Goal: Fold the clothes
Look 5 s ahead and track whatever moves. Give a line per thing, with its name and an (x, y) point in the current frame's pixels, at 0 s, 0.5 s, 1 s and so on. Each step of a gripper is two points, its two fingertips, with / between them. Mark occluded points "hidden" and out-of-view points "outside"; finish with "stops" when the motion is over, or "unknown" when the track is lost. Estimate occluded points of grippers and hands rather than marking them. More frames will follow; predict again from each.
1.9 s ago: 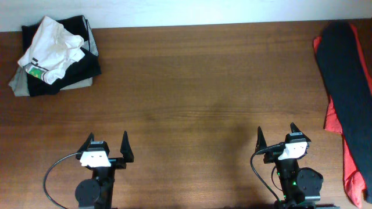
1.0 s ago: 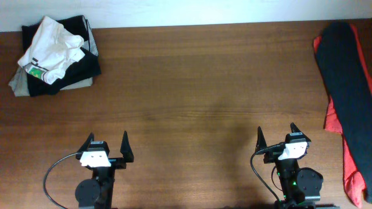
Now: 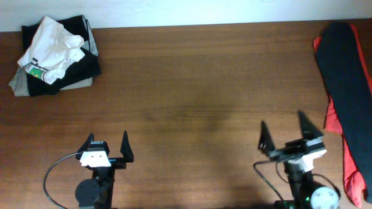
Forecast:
dark green Nike T-shirt: (350, 96) (350, 96) (350, 96) (350, 96) (350, 95) (347, 91) (331, 76) (239, 76) (211, 75) stops
robot's left gripper: (93, 135)/(124, 133) (93, 135)/(123, 133) (93, 135)/(123, 133) (93, 135)/(123, 133) (93, 135)/(123, 133) (93, 135)/(123, 133) (93, 135)/(123, 133) (93, 135)/(124, 133) (93, 135)/(123, 133) (93, 135)/(123, 133) (95, 127)/(128, 131)
robot's right gripper: (265, 120)/(300, 110) (309, 36)/(345, 40) (315, 68)/(343, 69) (326, 77)/(337, 77) (334, 71)/(334, 71) (331, 69)/(331, 69) (360, 15)/(360, 15) (192, 46)/(194, 46) (195, 55)/(221, 48) (268, 64)/(296, 70) (290, 62)/(314, 77)

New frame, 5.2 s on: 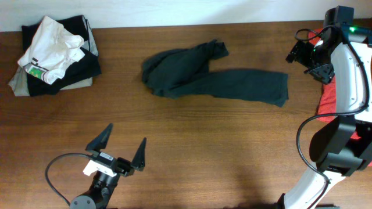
dark green Nike T-shirt: (209, 75) (209, 75) (209, 75) (209, 75) (209, 75) (209, 75) (209, 75) (209, 75) (208, 76) (201, 85) (194, 94)
robot's left gripper: (112, 126)/(143, 140) (124, 94)/(151, 111) (150, 99)/(175, 106) (155, 96)/(178, 103) (161, 93)/(169, 95) (162, 90)/(162, 90) (159, 99)/(175, 105) (161, 90)/(170, 93) (159, 95)/(159, 95) (134, 111)/(134, 111) (113, 121)/(113, 121)

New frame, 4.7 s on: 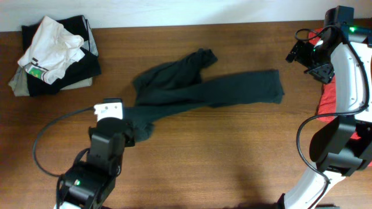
dark green Nike T-shirt: (195, 92) (193, 95) (176, 100) (159, 105) (140, 109) (156, 101) (179, 100) (186, 110) stops
robot's left gripper: (116, 117)/(116, 117) (121, 124)/(121, 124) (98, 107)/(98, 107) (73, 102)/(73, 102) (55, 95)/(55, 95) (53, 104)/(53, 104) (78, 96)/(78, 96) (112, 95)/(112, 95) stops
robot's right gripper: (290, 62)/(314, 77) (277, 75)/(301, 91) (204, 94)/(228, 96) (156, 125)/(175, 110) (139, 128)/(146, 117) (161, 94)/(161, 94) (233, 46)/(251, 44) (248, 74)/(276, 81) (254, 113)/(274, 121) (242, 121)/(257, 127) (240, 123)/(259, 129)

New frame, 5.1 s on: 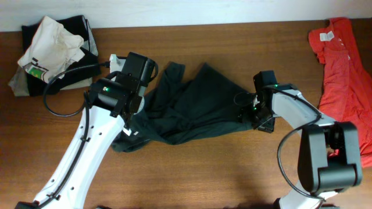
dark green Nike T-shirt: (186, 110) (186, 111) (174, 112) (185, 115) (199, 76) (198, 61) (193, 80) (184, 58) (174, 24) (196, 73) (209, 87)
robot's left gripper: (113, 96)/(113, 96) (114, 95)/(114, 95) (73, 105)/(73, 105) (34, 130)/(34, 130) (103, 34)/(103, 34) (31, 11)/(31, 11) (78, 67)/(78, 67) (115, 22)/(115, 22) outside (98, 67)/(98, 67) (115, 99)/(115, 99)
robot's right gripper: (240, 123)/(259, 129) (250, 128)/(250, 128) (271, 81)/(271, 81) (323, 66)/(323, 66) (281, 20)/(281, 20) (358, 21)/(358, 21) (343, 60)/(343, 61) (291, 14)/(292, 14) outside (299, 69)/(299, 69) (335, 98)/(335, 99)

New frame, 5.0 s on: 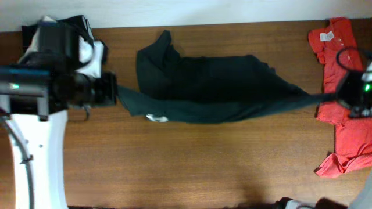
dark green Nike T-shirt: (209, 87) (212, 113) (211, 117) (209, 120) (209, 120) (207, 121) (197, 120) (188, 119) stops
robot's left gripper: (115, 99)/(115, 99) (116, 163)/(116, 163) (120, 122)/(130, 119) (138, 104)/(155, 105) (139, 114)/(153, 116) (140, 116)/(140, 116) (107, 117)/(107, 117) (74, 131)/(92, 124) (110, 94)/(116, 93) (125, 88)/(125, 88) (111, 84)/(111, 84)
robot's right gripper: (335, 98)/(335, 99) (324, 137)/(324, 137) (309, 107)/(338, 127) (295, 106)/(322, 124) (280, 100)/(306, 114) (280, 100)/(306, 114) (280, 99)/(306, 113) (280, 98)/(307, 112) (283, 94)/(288, 97) (265, 93)/(265, 93) (274, 89)/(274, 89)

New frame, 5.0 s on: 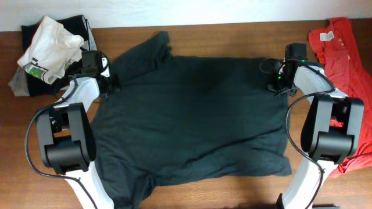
dark green Nike T-shirt: (186, 119) (173, 116) (173, 116) (173, 116) (173, 116) (173, 115) (175, 109) (179, 97) stops
robot's left gripper: (111, 84)/(111, 84) (88, 78)/(100, 74) (112, 65)/(128, 63) (135, 92)/(135, 92) (142, 96)/(142, 96) (144, 96)/(144, 96) (151, 72)/(151, 72) (147, 58)/(163, 58) (126, 48)/(153, 46) (97, 57)/(132, 57) (110, 128)/(137, 126)
robot's right gripper: (274, 89)/(274, 89) (278, 58)/(282, 60) (256, 63)/(259, 65) (245, 85)/(245, 85) (244, 90)/(244, 90) (243, 91)/(243, 91) (243, 76)/(243, 76) (272, 57)/(280, 61) (285, 21)/(311, 36) (265, 52)/(301, 58) (252, 100)/(281, 104)

